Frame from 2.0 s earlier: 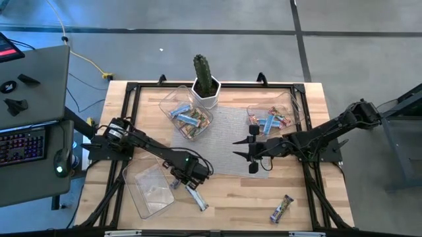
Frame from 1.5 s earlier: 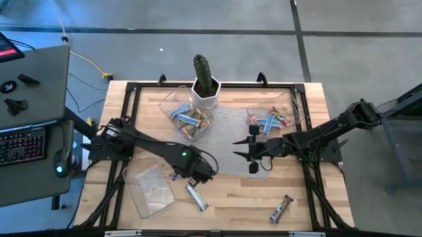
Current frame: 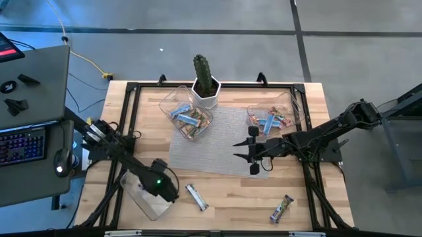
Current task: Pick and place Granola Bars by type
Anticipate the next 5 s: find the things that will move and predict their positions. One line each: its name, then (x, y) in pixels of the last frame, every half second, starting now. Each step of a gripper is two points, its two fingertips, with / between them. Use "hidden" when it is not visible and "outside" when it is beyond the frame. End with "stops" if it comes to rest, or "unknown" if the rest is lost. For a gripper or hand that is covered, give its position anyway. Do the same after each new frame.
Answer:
robot's left gripper: (148, 177)/(150, 178) (146, 174)/(147, 175) (144, 173)/(147, 174) (141, 172)/(148, 178) (192, 176)/(192, 187) (202, 191)/(198, 200) (199, 192)/(194, 199) (200, 192)/(198, 196) (191, 180)/(190, 184) (176, 177)/(177, 181) (147, 182)/(150, 185)

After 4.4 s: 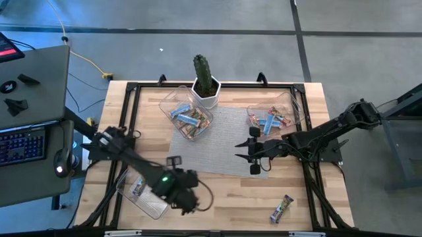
purple and green granola bar: (282, 209) (282, 209) (282, 209) (282, 209) (282, 209) (282, 209) (282, 209) (281, 209) (278, 207) (260, 197) (212, 171)
clear plastic container: (146, 189) (147, 186) (148, 186) (148, 186) (148, 188) (156, 184) stops
robot's left gripper: (182, 177)/(183, 181) (151, 182)/(153, 185) (144, 182)/(147, 184) (144, 183)/(151, 188) (154, 168)/(162, 174) (172, 144)/(179, 151) (177, 132)/(184, 139) (177, 132)/(184, 138) (177, 132)/(184, 139) (184, 127)/(191, 135) (191, 111)/(195, 122)
robot's right gripper: (235, 154)/(235, 148) (235, 154)/(235, 148) (235, 154)/(235, 148) (235, 154)/(235, 148) (235, 159)/(234, 152) (245, 173)/(242, 165) (281, 206)/(275, 200) (285, 211)/(279, 206) (282, 210)/(278, 207) (261, 199)/(259, 196) (216, 167)/(216, 163)

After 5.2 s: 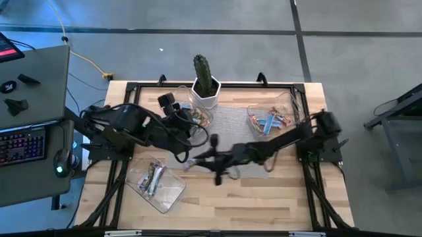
purple and green granola bar: (196, 163) (171, 185) (169, 190) (171, 193) stops
robot's left gripper: (190, 109)/(194, 120) (180, 103)/(185, 115) (181, 106)/(185, 118) (180, 106)/(185, 118) (153, 98)/(156, 110) (157, 119)/(158, 129) (163, 130)/(163, 141) (164, 134)/(163, 144) (165, 136)/(165, 146) (165, 143)/(163, 153) (165, 143)/(163, 153)
robot's right gripper: (198, 164)/(197, 160) (172, 185)/(170, 182) (170, 189)/(168, 185) (168, 180)/(165, 173) (209, 146)/(207, 138) (249, 138)/(249, 130) (268, 138)/(268, 131) stops

